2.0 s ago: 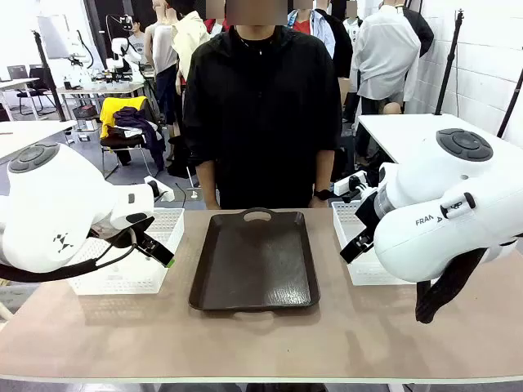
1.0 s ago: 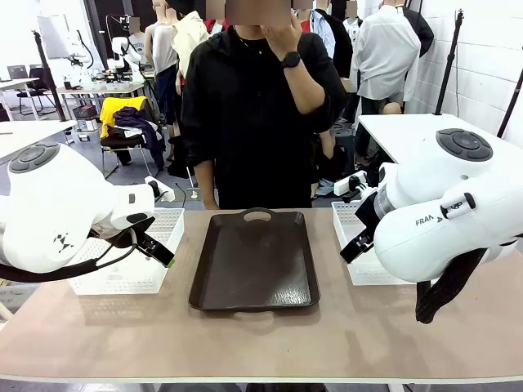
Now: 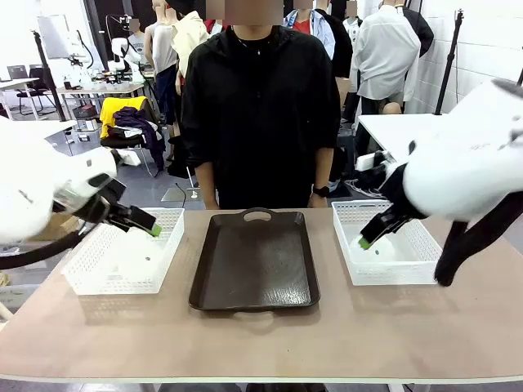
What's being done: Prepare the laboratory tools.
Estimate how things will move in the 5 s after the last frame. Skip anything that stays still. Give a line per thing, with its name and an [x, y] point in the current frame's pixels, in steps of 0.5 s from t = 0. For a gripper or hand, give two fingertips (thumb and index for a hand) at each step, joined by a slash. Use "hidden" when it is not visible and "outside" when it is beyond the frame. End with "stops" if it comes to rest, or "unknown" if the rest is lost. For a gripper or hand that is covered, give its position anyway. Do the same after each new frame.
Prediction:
hand on the left: [219, 212]/[214, 222] [219, 212]/[214, 222] [219, 212]/[214, 222] [220, 212]/[215, 222] [220, 212]/[215, 222] [219, 212]/[214, 222] [220, 212]/[215, 222] [230, 210]/[226, 221] [229, 210]/[225, 221] [226, 210]/[221, 221] [222, 210]/[218, 221]
hand on the right: [308, 212]/[313, 222] [307, 212]/[312, 222] [308, 211]/[313, 221] [308, 210]/[313, 221] [307, 188]/[311, 198] [303, 120]/[313, 113] [313, 160]/[338, 166] [323, 179]/[351, 190] [320, 179]/[349, 192] [315, 178]/[345, 191] [313, 177]/[344, 189]
robot's left gripper: [158, 232]/[131, 227] [113, 225]/[97, 233] [81, 222]/[73, 236] [75, 210]/[76, 228] [74, 212]/[74, 235] [79, 209]/[78, 234] stops
robot's right gripper: [390, 230]/[363, 244] [439, 205]/[418, 201] [448, 215]/[432, 200] [463, 230]/[446, 211] [476, 227]/[462, 206] [471, 228]/[457, 206] [472, 227]/[458, 205] [472, 224]/[457, 202] [473, 224]/[458, 202] [473, 224]/[458, 202] [470, 220]/[455, 198]

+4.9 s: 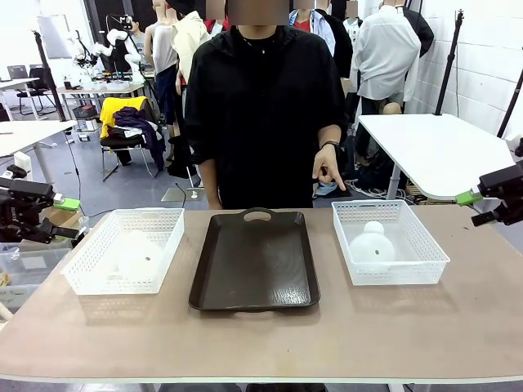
robot's right gripper: [472, 223]/[458, 202] [450, 200]/[420, 180] [426, 206]/[385, 196] [400, 211]/[362, 204] [393, 219]/[358, 212] [393, 218]/[358, 211] [395, 224]/[362, 213] [397, 237]/[365, 227] [390, 240]/[359, 230] [387, 239]/[360, 230] [386, 237]/[367, 232]

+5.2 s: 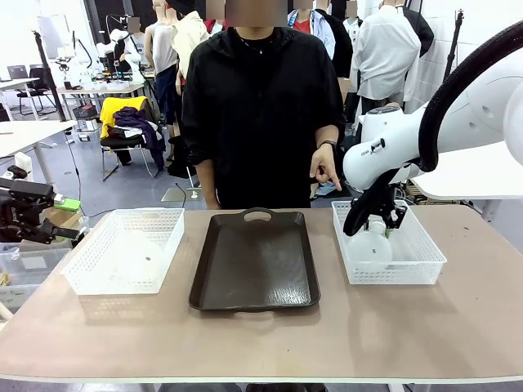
translucent plastic conical flask: [370, 245] [370, 245] [370, 245] [370, 245] [370, 245] [370, 245] [370, 245] [370, 245] [373, 242] [375, 239] [378, 236]
hand on the right: [311, 176]/[341, 190] [311, 176]/[341, 190] [310, 176]/[340, 190] [307, 174]/[336, 187] [288, 176]/[308, 190] [272, 188]/[282, 206] [275, 186]/[284, 205] stops
robot's right gripper: [386, 237]/[368, 232] [386, 237]/[368, 232] [386, 236]/[368, 231] [386, 236]/[368, 231] [386, 236]/[368, 231] [386, 236]/[368, 231] [386, 236]/[368, 231] [386, 236]/[368, 231] [387, 234]/[368, 229] [394, 210]/[374, 204] [395, 215]/[375, 210]

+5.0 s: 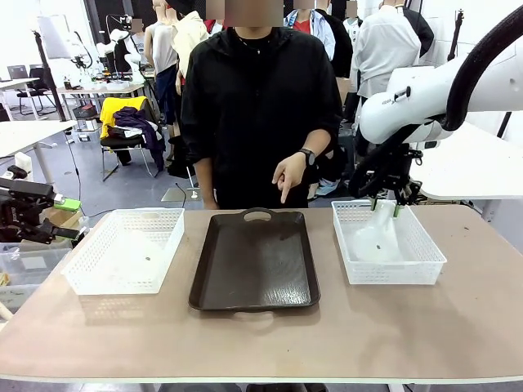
translucent plastic conical flask: [378, 236] [360, 212] [328, 216] [287, 228] [270, 230] [258, 232] [260, 237] stops
hand on the left: [217, 212]/[212, 222] [217, 212]/[212, 222] [216, 212]/[212, 222] [216, 212]/[211, 222] [216, 212]/[211, 222] [216, 212]/[211, 222] [217, 211]/[212, 222] [221, 210]/[217, 221] [228, 209]/[224, 220] [228, 209]/[223, 220] [224, 209]/[219, 220]
hand on the right: [273, 183]/[283, 203] [272, 181]/[281, 201] [271, 181]/[279, 201] [271, 181]/[279, 201] [270, 183]/[276, 203] [269, 184]/[274, 203] [278, 183]/[285, 200] [299, 189]/[304, 201] [307, 188]/[312, 199] [304, 187]/[310, 197] [299, 185]/[305, 196]
robot's right gripper: [395, 215]/[375, 210] [378, 189]/[357, 183] [341, 188]/[319, 181] [299, 199]/[278, 196] [277, 198]/[257, 198] [269, 205]/[249, 206] [271, 210]/[252, 210] stops

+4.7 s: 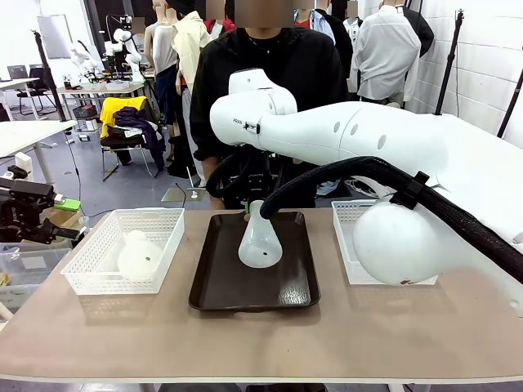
translucent plastic conical flask: [260, 238] [260, 239] [260, 239] [260, 239] [260, 239] [260, 239] [260, 239] [260, 217] [264, 197] [267, 190] [267, 194]
hand on the right: [302, 186]/[307, 197] [298, 184]/[304, 195] [296, 183]/[303, 194] [301, 184]/[309, 192] [305, 184]/[315, 191] [304, 183]/[315, 191] [299, 182]/[309, 191] [288, 185]/[297, 194] [287, 188]/[296, 196] [289, 185]/[299, 189] [289, 183]/[299, 188]
robot's right gripper: [269, 212]/[250, 212] [269, 212]/[250, 212] [269, 212]/[250, 212] [269, 212]/[250, 212] [269, 212]/[250, 212] [269, 212]/[250, 212] [269, 212]/[250, 212] [265, 192]/[245, 193] [260, 170]/[241, 169] [261, 162]/[245, 161] [259, 165]/[243, 164]

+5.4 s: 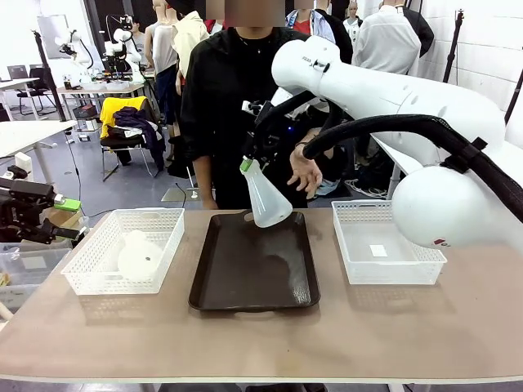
translucent plastic conical flask: [266, 198] [249, 189] [263, 194] [266, 198] [263, 204] [260, 210] [257, 216] [258, 218] stops
hand on the right: [288, 183]/[297, 189] [288, 188]/[298, 194] [281, 160]/[293, 171] [289, 170]/[297, 189] [289, 175]/[297, 191] [289, 181]/[298, 194] [289, 186]/[298, 197] [289, 189]/[299, 198] [287, 197]/[295, 201] stops
robot's right gripper: [257, 172]/[244, 169] [238, 158]/[234, 157] [250, 164]/[254, 164] [252, 167]/[256, 167] [248, 180]/[255, 184] [246, 181]/[254, 187] [249, 187]/[257, 192] [251, 187]/[260, 193] [256, 186]/[270, 194] [268, 183]/[282, 190] [266, 184]/[280, 191]

